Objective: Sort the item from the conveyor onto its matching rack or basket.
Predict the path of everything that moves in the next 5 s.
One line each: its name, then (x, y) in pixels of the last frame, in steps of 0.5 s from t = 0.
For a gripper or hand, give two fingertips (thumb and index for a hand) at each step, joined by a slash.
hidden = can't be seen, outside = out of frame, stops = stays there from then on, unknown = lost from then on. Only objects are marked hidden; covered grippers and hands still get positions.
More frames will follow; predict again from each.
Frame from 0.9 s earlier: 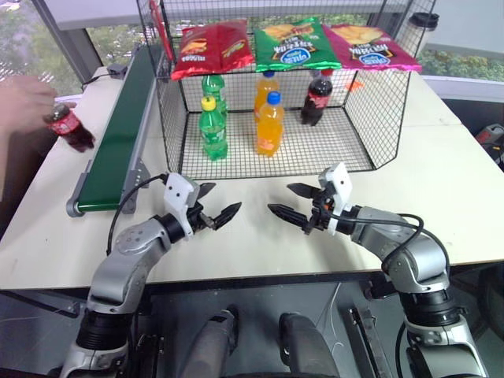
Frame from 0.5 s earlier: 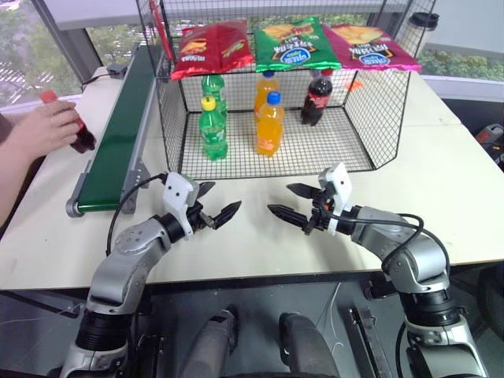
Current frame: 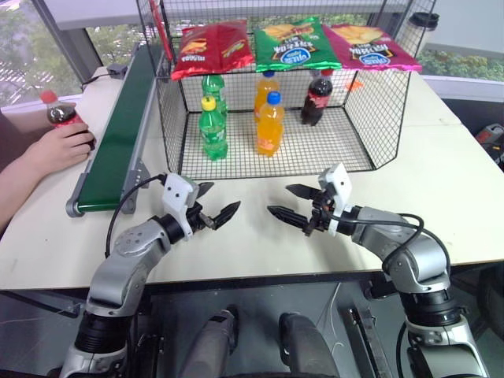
cola bottle with red cap: (70, 125) (68, 123) (113, 70) (127, 57) (121, 76) (109, 98) (98, 127) (89, 152) (112, 146) (221, 168) (273, 177)
left gripper: (214, 183)/(241, 201) (217, 185)/(243, 204) (202, 178)/(231, 196) (190, 169)/(222, 187) (89, 164)/(132, 169) (77, 167)/(120, 165) (83, 170)/(126, 169) (87, 168)/(127, 167) (108, 159)/(146, 159) (215, 178)/(240, 193) (263, 186)/(283, 208)
right gripper: (285, 187)/(266, 207) (285, 187)/(266, 207) (279, 182)/(262, 204) (269, 179)/(255, 205) (261, 172)/(250, 202) (257, 173)/(246, 206) (258, 173)/(247, 205) (260, 172)/(248, 204) (263, 168)/(249, 198) (270, 148)/(251, 179) (270, 140)/(256, 160)
hand on the left: (61, 128)/(88, 126) (59, 127)/(86, 126) (105, 70)/(129, 70) (65, 30)/(83, 43) (50, 132)/(58, 139) outside outside outside outside outside outside
hand on the right: (76, 104)/(71, 113) (75, 104)/(69, 113) outside (74, 105)/(68, 113) (74, 108)/(67, 117) (75, 104)/(68, 113) (73, 108)/(67, 115) (71, 110)/(65, 117) (63, 111)/(60, 119) (62, 111)/(62, 118) (65, 114)/(62, 123)

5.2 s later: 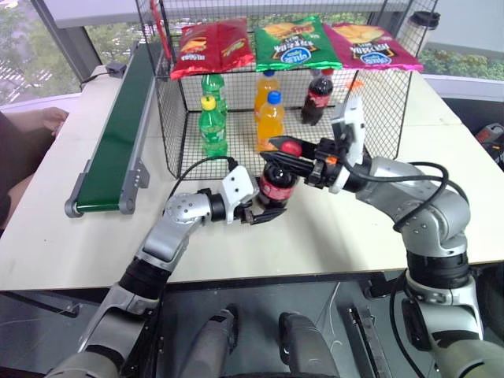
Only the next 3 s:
cola bottle with red cap: (279, 178) (285, 173) (309, 148) (327, 132) (328, 128) stops
left gripper: (266, 187)/(287, 209) (263, 172)/(285, 204) (234, 177)/(255, 203) (213, 170)/(240, 190) (213, 168)/(242, 187) (216, 166)/(244, 185) (220, 169)/(247, 188)
right gripper: (268, 139)/(259, 154) (276, 135)/(267, 148) (309, 112)/(297, 117) (332, 95)/(318, 99) (332, 93)/(317, 98) (339, 85)/(306, 90) (340, 114)/(308, 125)

